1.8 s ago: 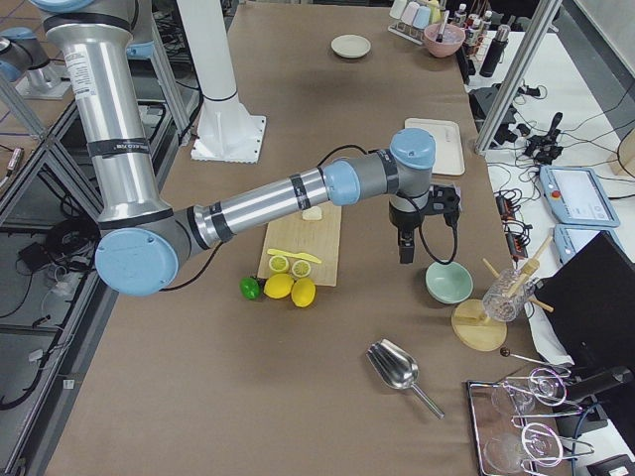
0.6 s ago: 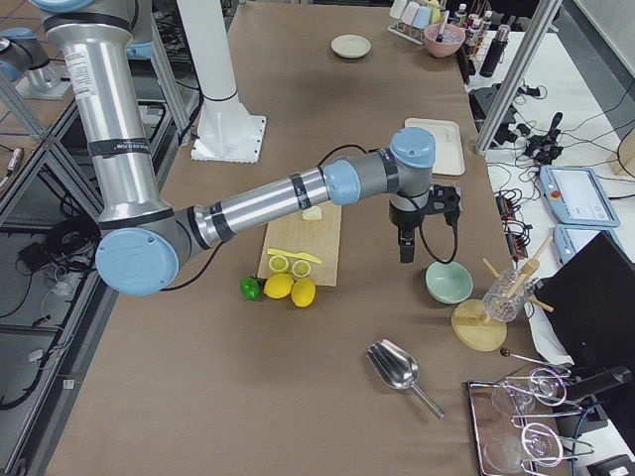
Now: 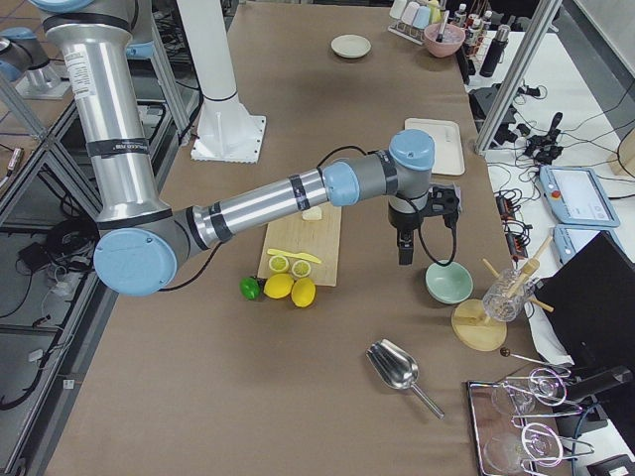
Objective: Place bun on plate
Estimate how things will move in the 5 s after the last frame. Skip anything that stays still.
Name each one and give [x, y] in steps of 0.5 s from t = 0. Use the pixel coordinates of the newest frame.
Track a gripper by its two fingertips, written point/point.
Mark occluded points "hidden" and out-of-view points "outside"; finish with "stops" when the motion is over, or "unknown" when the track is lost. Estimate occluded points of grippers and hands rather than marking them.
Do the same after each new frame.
robot's left gripper: outside outside [384, 2]/[384, 9] [376, 13]/[373, 20] [374, 22]/[370, 28] [371, 34]/[365, 41] [370, 35]/[363, 42] [367, 37]/[358, 43] [365, 37]/[355, 42] [362, 39]/[354, 43] [360, 43]/[353, 46]
robot's right gripper: [402, 233]/[403, 263] [400, 237]/[401, 267] [402, 234]/[403, 264] [403, 233]/[404, 263] [403, 227]/[406, 257] [404, 220]/[406, 250] [404, 219]/[406, 248] stops

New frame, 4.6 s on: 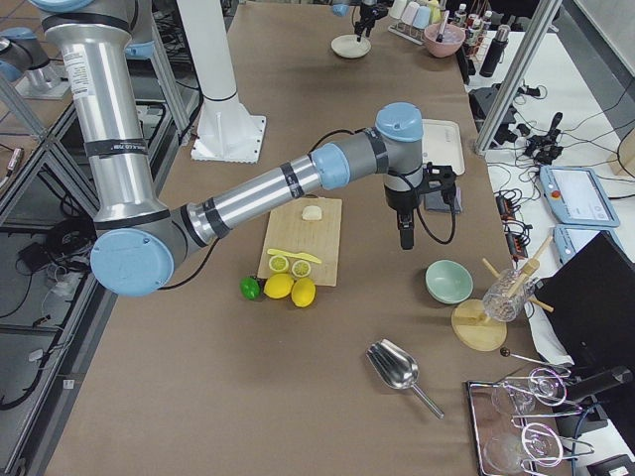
round cream plate: [350, 46] [356, 44] [361, 42] [369, 40] [386, 40] [376, 70] [366, 99] [353, 125] [338, 138] [339, 141] [339, 144]
robot's left gripper: [361, 40]/[353, 44] [359, 44]/[354, 47] [361, 42]/[360, 43] [373, 33]/[373, 33] [389, 31]/[389, 31] [391, 50]/[391, 50] [378, 85]/[378, 85] [353, 116]/[353, 116] [341, 126]/[341, 126] [354, 113]/[349, 118] [384, 75]/[379, 80]
robot's right gripper: [405, 219]/[408, 248] [408, 217]/[411, 246] [410, 212]/[414, 241] [409, 210]/[413, 239] [405, 210]/[409, 237] [403, 209]/[408, 236] [403, 207]/[408, 235] [407, 205]/[409, 232] [410, 201]/[411, 229] [409, 203]/[410, 230] [398, 192]/[402, 217]

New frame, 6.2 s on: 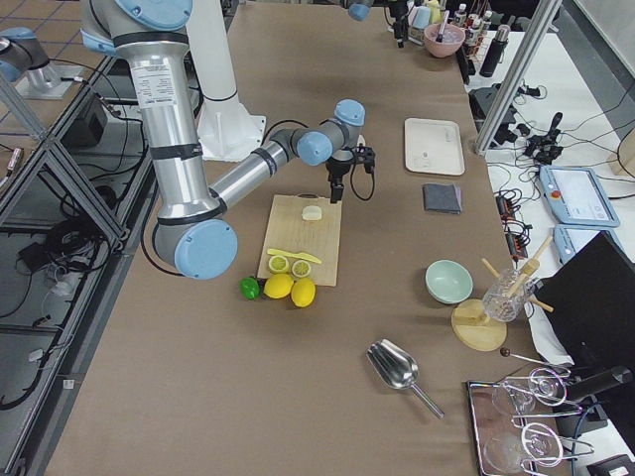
small pale bun: [312, 212] [312, 212] [312, 212] [314, 209] [320, 204] [326, 198] [332, 186] [338, 167] [344, 147] [347, 133] [344, 133]
robot's left gripper: [401, 44]/[397, 50] [398, 44]/[394, 50] [398, 45]/[394, 51] [399, 46]/[394, 53] [398, 46]/[393, 53] [398, 47]/[393, 54] [395, 54]/[389, 61] [395, 58]/[389, 64] [397, 56]/[390, 62] [405, 48]/[399, 56] [406, 44]/[402, 51]
robot's right gripper: [331, 182]/[333, 203] [319, 197]/[322, 216] [313, 204]/[316, 222] [310, 206]/[314, 222] [310, 209]/[312, 220] [314, 206]/[314, 209] [340, 178]/[341, 180] [359, 146]/[360, 148] [354, 136]/[355, 138] [350, 133]/[351, 135] [343, 123]/[348, 132]

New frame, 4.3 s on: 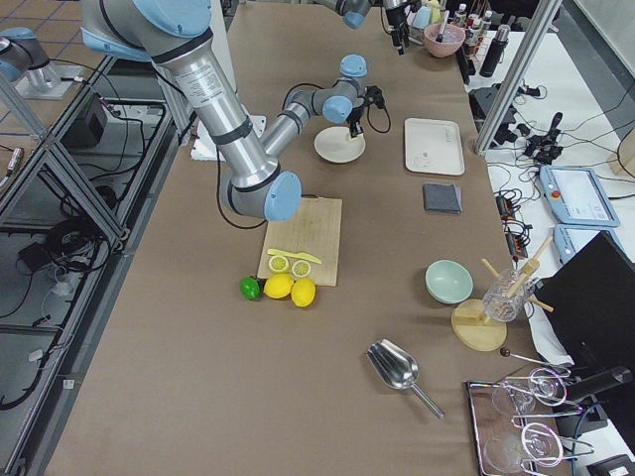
robot's left gripper: [402, 50]/[397, 57] [406, 46]/[401, 53] [408, 40]/[404, 47] [412, 22]/[410, 28] outside outside outside outside outside outside outside
robot's right gripper: [352, 135]/[353, 137] [345, 128]/[347, 132] [340, 117]/[349, 132] [352, 112]/[362, 129] [385, 114]/[397, 134] [409, 144]/[422, 167] [422, 184]/[433, 210] [422, 227]/[431, 257] [422, 234]/[431, 264] stops

